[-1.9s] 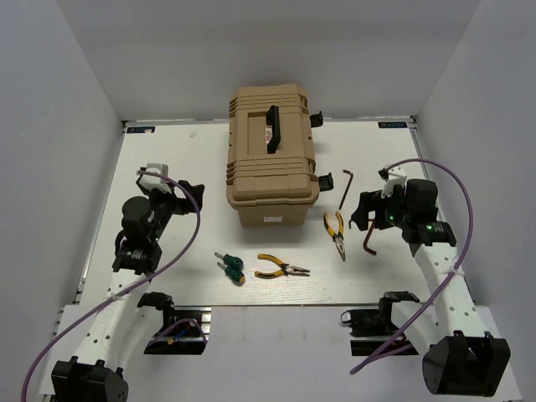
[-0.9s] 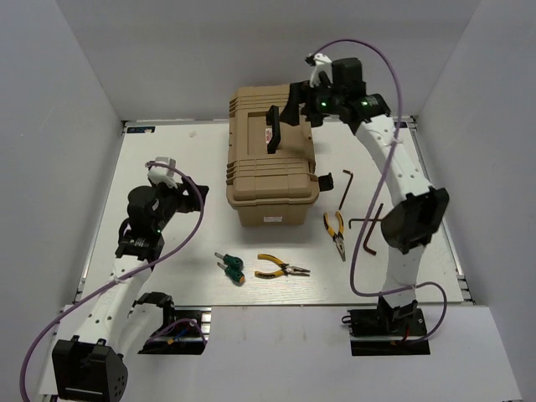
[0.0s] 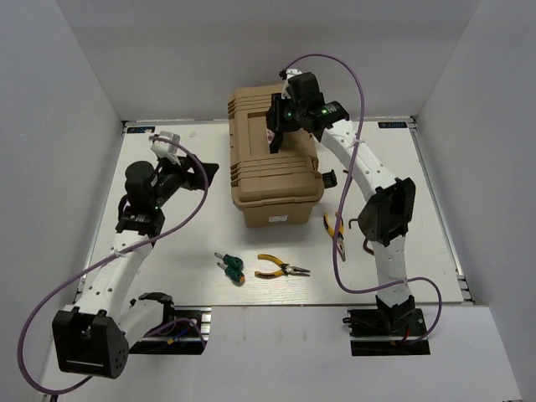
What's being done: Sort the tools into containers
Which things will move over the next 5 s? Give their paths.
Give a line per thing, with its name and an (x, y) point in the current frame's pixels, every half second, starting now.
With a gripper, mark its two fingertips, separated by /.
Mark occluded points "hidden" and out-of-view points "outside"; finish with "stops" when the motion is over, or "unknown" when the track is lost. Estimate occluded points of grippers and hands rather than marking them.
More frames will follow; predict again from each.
tan toolbox: (276, 156) (276, 156) (276, 156) (276, 156) (276, 156) (276, 156) (272, 156) (269, 154) (267, 151) (267, 151) (261, 153)
robot's left gripper: (197, 160)/(218, 165) (213, 143)/(232, 151) (261, 104)/(279, 109) (281, 120)/(302, 123) (280, 122)/(302, 127) (266, 125)/(288, 130) (270, 129)/(276, 130) (265, 126)/(272, 127) (253, 122)/(259, 121) (251, 122)/(257, 121) (228, 122)/(234, 121)
robot's right gripper: (268, 127)/(276, 126) (258, 129)/(281, 123) (338, 111)/(350, 110) (368, 166)/(374, 166) (367, 167)/(373, 168) (366, 169)/(372, 170) (367, 172)/(373, 173) (349, 175)/(366, 178) (324, 176)/(333, 180) (316, 187)/(320, 189) (315, 189)/(318, 191)

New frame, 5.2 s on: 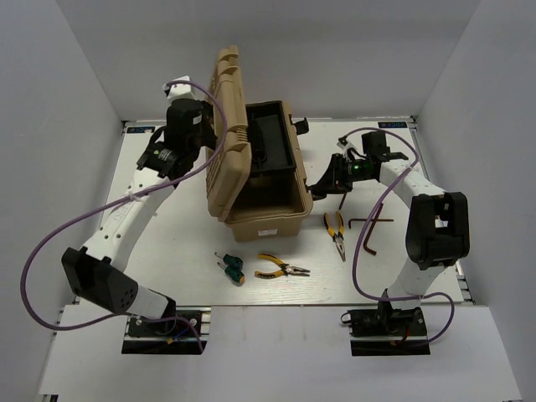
tan toolbox: (258, 154) (251, 152) (248, 153) (250, 154) (252, 154) (248, 154) (236, 153) (233, 153) stops
robot's left gripper: (199, 127)/(206, 125) (179, 132)/(186, 130) (153, 149)/(176, 138) (102, 139)/(125, 117) (116, 153)/(137, 132) (120, 195)/(141, 173) (121, 211)/(141, 187) (102, 204)/(120, 176) (154, 149)/(174, 151) (210, 166)/(213, 175) (270, 205)/(272, 212)
robot's right gripper: (314, 190)/(317, 191) (315, 188)/(318, 190) (317, 186)/(320, 187) (323, 185)/(326, 186) (324, 184)/(326, 186) (316, 187)/(319, 189) (305, 192)/(308, 194) (296, 195)/(305, 200) (320, 190)/(333, 191) (351, 191)/(352, 191) (357, 192)/(359, 192)

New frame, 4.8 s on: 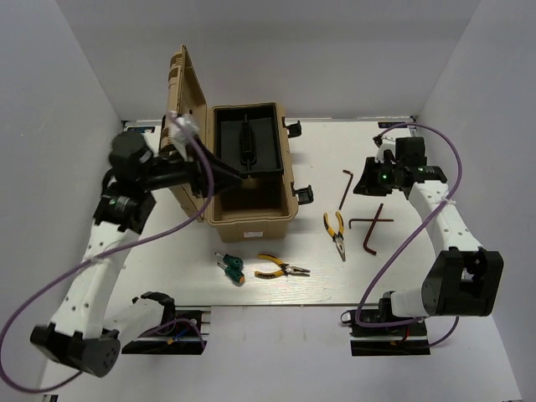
robot's left gripper: (240, 174)/(242, 181) (282, 222)/(284, 232) (264, 257)/(271, 273) (246, 262)/(250, 269) (243, 270)/(248, 283) (240, 271)/(245, 286) (239, 265)/(244, 283) (240, 264)/(245, 281) (252, 268)/(254, 288) (269, 262)/(271, 280) (265, 268)/(267, 280)
robot's right gripper: (355, 191)/(357, 191) (360, 193)/(363, 194) (341, 209)/(353, 201) (332, 224)/(337, 216) stops

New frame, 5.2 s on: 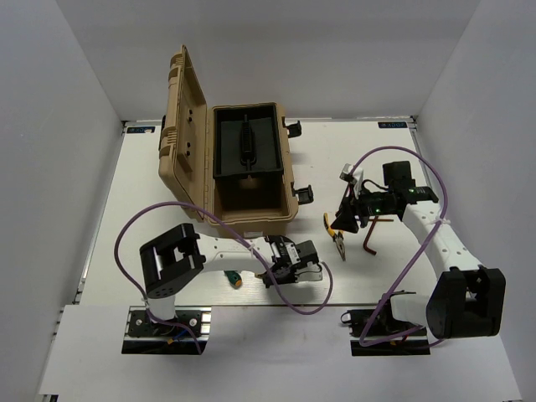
yellow-handled pliers: (281, 267) (283, 268) hidden (271, 166) (261, 173) hidden (245, 212) hidden hidden hidden hidden
yellow-handled pliers: (335, 234) (335, 234) (335, 234) (335, 234) (335, 234) (335, 234) (337, 232) (342, 204) (288, 153) (259, 184) hidden
robot's left gripper: (268, 277)/(268, 278) (283, 281)/(283, 282) (296, 211)/(297, 212) (258, 182)/(258, 183) (255, 189)/(259, 193) (253, 187)/(262, 195) (245, 178)/(261, 189) (254, 222)/(265, 235) (246, 243)/(256, 251) (237, 248)/(249, 255) (251, 236)/(252, 237)
robot's right gripper: (331, 225)/(335, 215) (350, 208)/(350, 208) (364, 206)/(367, 205) (348, 212)/(358, 210) (346, 218)/(354, 216) (339, 223)/(347, 222) (340, 226)/(340, 226) (349, 192)/(351, 192) (285, 144)/(286, 144) (257, 176)/(260, 175) (270, 177)/(270, 177)

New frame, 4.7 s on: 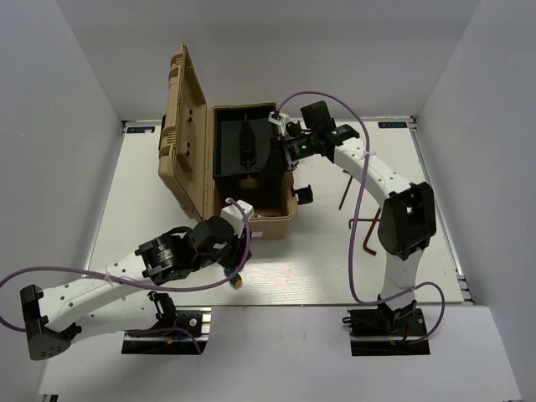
green stubby screwdriver: hidden hidden (230, 260) hidden hidden hidden hidden hidden (228, 249) (228, 249) hidden
robot's left gripper: (238, 247)/(250, 254) (260, 224)/(260, 224) (256, 201)/(263, 215) (240, 200)/(246, 219) (233, 201)/(239, 220) (232, 201)/(239, 219) (229, 202)/(235, 221) (224, 204)/(230, 223) (226, 208)/(229, 219) (230, 220)/(231, 225) (242, 233)/(247, 246)
robot's right gripper: (259, 177)/(262, 175) (280, 200)/(280, 200) (275, 281)/(275, 267) (241, 286)/(245, 271) (233, 291)/(239, 276) (231, 293)/(241, 270) (226, 290)/(235, 272) (230, 287)/(235, 277) (243, 279)/(241, 266) (263, 169)/(270, 159) (234, 155)/(241, 149)

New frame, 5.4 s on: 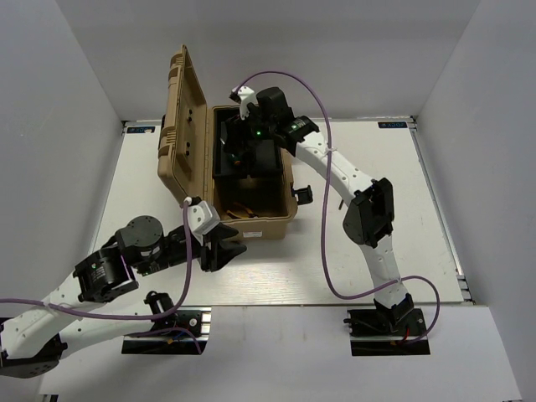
robot's left gripper: (240, 232)/(247, 246) (235, 230)/(235, 230) (212, 231)/(212, 231) (206, 226)/(211, 239) (206, 227)/(211, 239) (207, 228)/(211, 241) (205, 230)/(209, 243) (204, 230)/(209, 243) (204, 230)/(209, 243) (201, 231)/(206, 244) (197, 232)/(201, 245)
robot's right gripper: (224, 149)/(237, 139) (247, 158)/(247, 158) (263, 263)/(263, 263) (247, 273)/(242, 256) (236, 271)/(231, 254) (229, 272)/(223, 257) (230, 265)/(225, 250) (234, 270)/(228, 257) (238, 274)/(233, 262) (229, 262)/(225, 247) (229, 259)/(225, 245)

